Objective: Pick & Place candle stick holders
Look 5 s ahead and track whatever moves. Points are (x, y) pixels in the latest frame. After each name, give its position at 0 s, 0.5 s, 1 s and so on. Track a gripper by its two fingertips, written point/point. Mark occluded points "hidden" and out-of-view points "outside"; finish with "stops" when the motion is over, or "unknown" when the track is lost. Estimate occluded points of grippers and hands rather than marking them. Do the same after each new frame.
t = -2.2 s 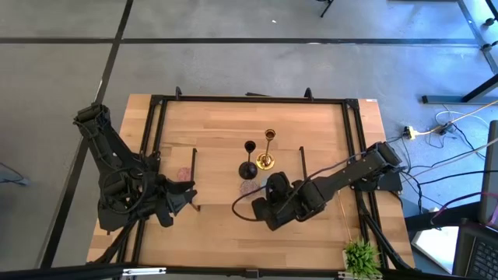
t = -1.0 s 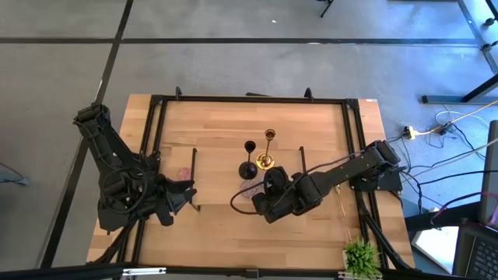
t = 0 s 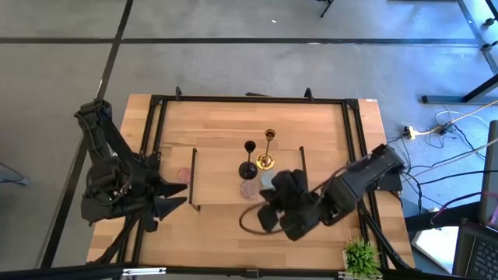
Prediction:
robot's left gripper: (187, 186)/(187, 197) (188, 193)/(186, 206) (189, 194)/(187, 207) (191, 199)/(190, 212) (192, 201)/(190, 215) (192, 202)/(190, 215) stops
robot's right gripper: (261, 191)/(261, 191) (272, 226)/(272, 226) (306, 242)/(306, 242) (321, 245)/(323, 243) (334, 244)/(342, 241) (340, 231)/(347, 228) (340, 230)/(347, 228) (342, 226)/(349, 224) (342, 227)/(349, 225) (346, 231)/(352, 230) (346, 231)/(350, 230)

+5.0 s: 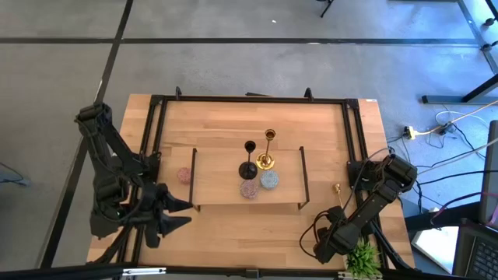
tall gold candlestick holder: (346, 222) (345, 222) (342, 222) (339, 217) (332, 210) (325, 203) (317, 196) (306, 191) (292, 192) (275, 198) (259, 204)
robot's left gripper: (193, 206)/(191, 219) (194, 210)/(193, 223) (195, 209)/(194, 222) (195, 209)/(194, 222) (196, 208)/(194, 221) (196, 208)/(195, 221) (198, 207)/(197, 220) (198, 207)/(197, 220) (199, 208)/(198, 221) (203, 208)/(202, 221) (212, 206)/(209, 221)
robot's right gripper: (346, 231)/(350, 230) (347, 232)/(349, 232) (347, 232)/(348, 232) (343, 228)/(344, 228) (335, 217)/(336, 216) (327, 212)/(328, 212) (315, 207)/(316, 207) (301, 201)/(302, 201) (293, 195)/(294, 194) (273, 202)/(274, 201) (256, 216)/(256, 215)

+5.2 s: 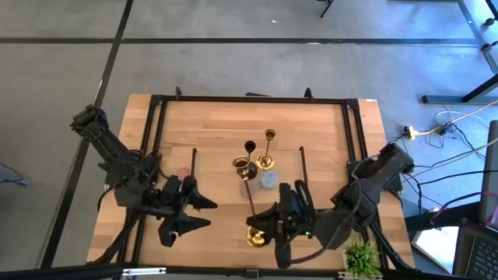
tall gold candlestick holder: (252, 206) (235, 205) (217, 203) (215, 200) (213, 198) (210, 192) (207, 186) (213, 167) (219, 148) (223, 142) (227, 136)
robot's left gripper: (217, 206)/(211, 222) (223, 200)/(214, 217) (224, 200)/(215, 216) (225, 197)/(218, 211) (223, 202)/(220, 207) (222, 207)/(222, 208) (216, 189)/(216, 190) (224, 172)/(224, 172) (226, 148)/(227, 149) (232, 138)/(232, 138) (234, 131)/(234, 132)
robot's right gripper: (248, 220)/(248, 218) (224, 229)/(224, 228) (214, 219)/(215, 218) (211, 214)/(211, 213) (211, 213)/(211, 212) (210, 214)/(211, 211) (211, 220)/(214, 210) (232, 247)/(232, 235) (252, 237)/(253, 234) (280, 216)/(280, 216) (300, 196)/(300, 196)

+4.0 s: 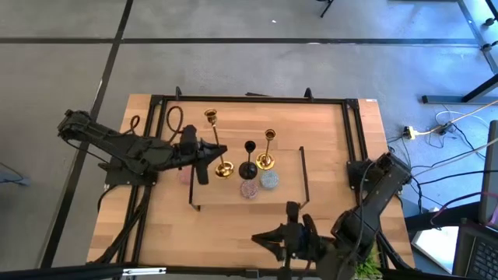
tall gold candlestick holder: (219, 148) (223, 142) (227, 136) (231, 132) (230, 138) (231, 145) (231, 148) stops
robot's left gripper: (226, 148)/(227, 149) (232, 138)/(232, 138) (234, 131)/(234, 132) (236, 132)/(237, 133) (235, 135)/(235, 136) (236, 144)/(237, 144) (235, 147)/(235, 147) stops
robot's right gripper: (252, 237)/(253, 234) (280, 216)/(280, 216) (300, 196)/(300, 196) (293, 199)/(293, 199) (294, 193)/(294, 193) (291, 189)/(291, 189) (289, 188)/(289, 188) stops

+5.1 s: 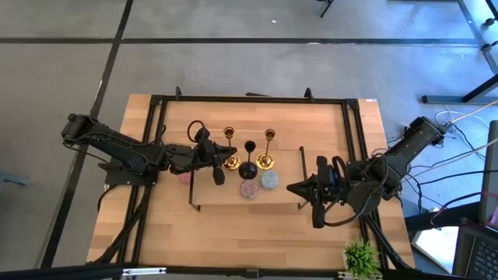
robot's left gripper: (236, 149)/(237, 150) (236, 148)/(237, 150) (236, 148)/(237, 152) (232, 146)/(234, 153) (226, 154)/(228, 161) (218, 157)/(219, 164) (205, 185)/(201, 190) (187, 212)/(179, 217) (197, 244)/(191, 251) (192, 224)/(192, 231) (181, 225)/(183, 231)
robot's right gripper: (287, 187)/(287, 187) (287, 189)/(287, 189) (287, 189)/(287, 189) (287, 189)/(287, 189) (287, 189)/(287, 189) (287, 189)/(287, 189) (286, 192)/(286, 192) (276, 216)/(276, 216) (283, 238)/(282, 237) (284, 236)/(283, 235) (283, 231)/(282, 230)

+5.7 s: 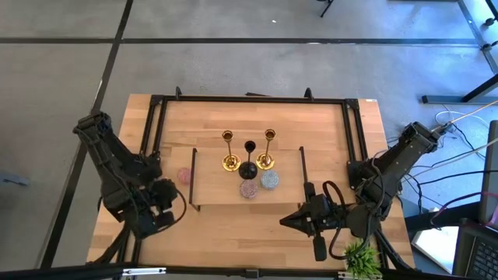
robot's left gripper: (175, 190)/(177, 196) (168, 183)/(173, 187) (169, 173)/(174, 176) (173, 161)/(178, 163) (173, 157)/(178, 158) (174, 153)/(176, 153) (178, 160)/(178, 160) (178, 175)/(178, 175) (180, 171)/(180, 171) (181, 169)/(182, 175) (180, 165)/(183, 176)
robot's right gripper: (280, 222)/(280, 221) (280, 222)/(280, 221) (280, 222)/(280, 221) (280, 222)/(280, 221) (280, 222)/(280, 221) (280, 223)/(280, 222) (280, 208)/(280, 207) (278, 199)/(278, 198) (275, 192)/(276, 191) stops

